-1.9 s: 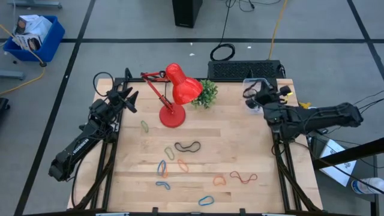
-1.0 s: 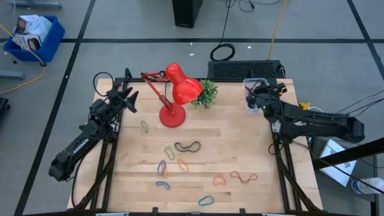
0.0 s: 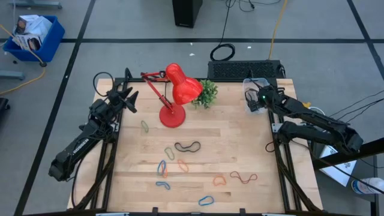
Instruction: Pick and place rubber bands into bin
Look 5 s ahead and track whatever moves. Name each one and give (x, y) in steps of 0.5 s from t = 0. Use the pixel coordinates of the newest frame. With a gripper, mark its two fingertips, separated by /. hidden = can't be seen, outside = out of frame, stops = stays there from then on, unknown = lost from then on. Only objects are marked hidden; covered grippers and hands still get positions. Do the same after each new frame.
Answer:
robot's right gripper: (260, 97)/(260, 97) (259, 103)/(259, 103) (256, 102)/(259, 101) (241, 110)/(244, 105) (229, 129)/(228, 124) (226, 141)/(225, 136) (226, 150)/(225, 146) (229, 162)/(229, 160) (229, 164)/(229, 159) (233, 165)/(231, 158) (236, 171)/(234, 164)

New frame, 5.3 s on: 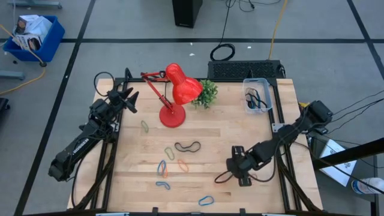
red rubber band: (244, 178) (244, 178) (244, 178) (244, 178) (244, 178) (244, 178) (232, 146) (243, 114) (251, 98) (252, 94) (251, 95)
robot's right gripper: (235, 175)/(233, 168) (236, 174)/(234, 168) (235, 175)/(234, 168) (235, 175)/(233, 169) (238, 171)/(237, 169) (235, 168)/(235, 168) (230, 139)/(230, 139) (247, 105)/(247, 105) (256, 91)/(256, 91) (262, 83)/(262, 83) (260, 86)/(260, 86)

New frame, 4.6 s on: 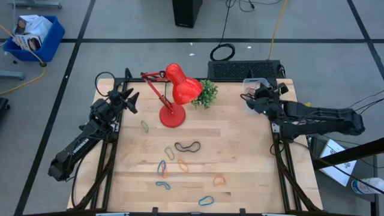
robot's right gripper: (262, 84)/(262, 84) (259, 88)/(259, 88) (255, 94)/(255, 94) (256, 101)/(256, 101) (255, 100)/(255, 100) (254, 96)/(255, 95) (252, 95)/(256, 93) (249, 91)/(253, 88) (233, 111)/(233, 107) (224, 134)/(224, 131) (214, 151)/(214, 150)

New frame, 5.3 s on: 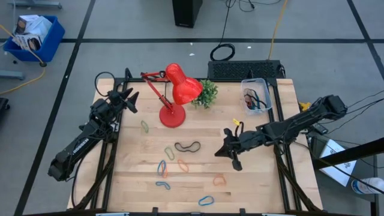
orange rubber band: (220, 181) (220, 181) (220, 181) (220, 181) (220, 181) (220, 181) (220, 181) (220, 181) (220, 181) (219, 176) (217, 168)
robot's right gripper: (215, 155)/(215, 155) (216, 156)/(215, 154) (216, 158)/(215, 151) (220, 161)/(218, 153) (220, 170)/(218, 163) (220, 180)/(218, 172) (221, 183)/(219, 175) (220, 183)/(218, 176) (219, 181)/(218, 174) (220, 179)/(219, 175) (219, 176)/(219, 176)

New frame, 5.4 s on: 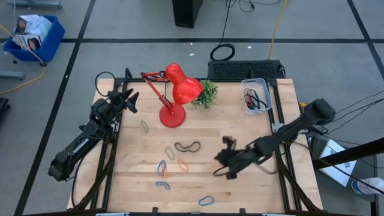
orange rubber band: (215, 161) hidden hidden hidden hidden hidden hidden hidden hidden hidden (253, 102)
robot's right gripper: (215, 158)/(215, 158) (238, 106)/(238, 106) (257, 88)/(257, 88) (258, 97)/(258, 97) (257, 100)/(257, 100) (255, 97)/(256, 97) (255, 97)/(256, 97) (255, 97)/(256, 97) (254, 98)/(257, 97) (229, 106)/(231, 103) (220, 127)/(220, 123)

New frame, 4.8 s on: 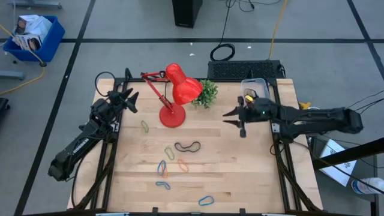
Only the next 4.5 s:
robot's right gripper: (223, 120)/(223, 116) (215, 135)/(214, 131) (210, 161)/(208, 157) (206, 184)/(205, 179) (208, 201)/(207, 196) (211, 199)/(210, 195) (211, 200)/(211, 196) stops

